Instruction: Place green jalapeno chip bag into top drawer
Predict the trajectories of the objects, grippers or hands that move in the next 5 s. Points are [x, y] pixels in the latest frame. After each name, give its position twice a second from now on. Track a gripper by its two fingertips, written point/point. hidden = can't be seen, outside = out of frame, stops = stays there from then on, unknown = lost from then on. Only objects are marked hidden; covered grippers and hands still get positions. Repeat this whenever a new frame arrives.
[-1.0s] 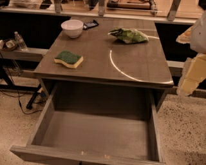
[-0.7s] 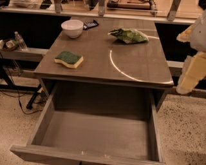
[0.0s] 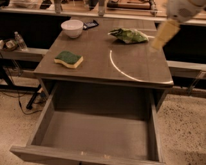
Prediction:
green jalapeno chip bag: [129, 35] [129, 35] [129, 35] [129, 35] [129, 35] [129, 36] [128, 36] [126, 40] [120, 48] [127, 56] [136, 68]
robot gripper with yellow fingers: [153, 50]/[163, 6] [132, 44]/[142, 10] [127, 44]/[138, 14] [119, 43]/[130, 19] [116, 43]/[126, 22] [116, 41]/[124, 25] [120, 37]/[125, 28] [121, 37]/[124, 32] [117, 46]/[122, 38] [126, 53]/[131, 44] [137, 66]/[142, 58]

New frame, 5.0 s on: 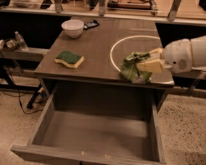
green jalapeno chip bag: [136, 68] [146, 86] [183, 120] [174, 120] [162, 122] [129, 128] [112, 127] [111, 132] [111, 137] stops
robot gripper with yellow fingers: [137, 66]/[142, 58] [149, 84]/[154, 74] [195, 119]/[197, 105] [186, 119]/[189, 104] [171, 120]/[174, 108] [133, 127]/[136, 116] [114, 125]/[116, 117] [114, 131]/[114, 114] [114, 137]/[111, 112] [128, 138]/[123, 96] [144, 128]/[137, 84]

